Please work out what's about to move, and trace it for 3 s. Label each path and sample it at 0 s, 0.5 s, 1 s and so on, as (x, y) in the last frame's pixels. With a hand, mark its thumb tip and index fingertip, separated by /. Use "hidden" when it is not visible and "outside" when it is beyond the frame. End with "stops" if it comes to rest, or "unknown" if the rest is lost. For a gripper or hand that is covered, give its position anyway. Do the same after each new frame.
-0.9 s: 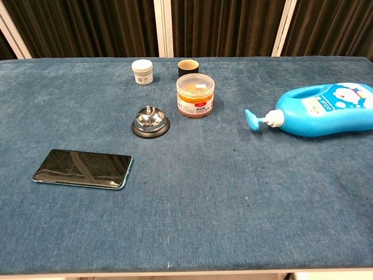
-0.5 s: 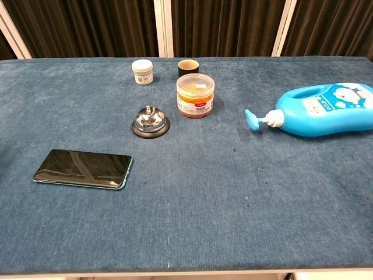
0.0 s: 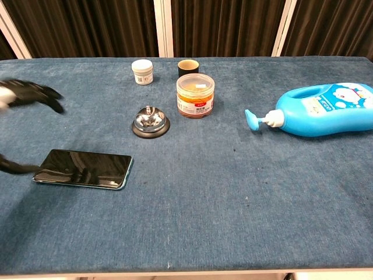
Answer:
teal smartphone: (83, 169) (83, 169) (83, 169) (83, 164) (79, 158) (80, 150) (85, 145)
left robot hand: (40, 169)/(62, 112) (71, 191)/(89, 144) (79, 191)/(91, 151) (72, 179)/(93, 153) (69, 165)/(89, 146) (71, 150)/(91, 131) (74, 141)/(97, 117)

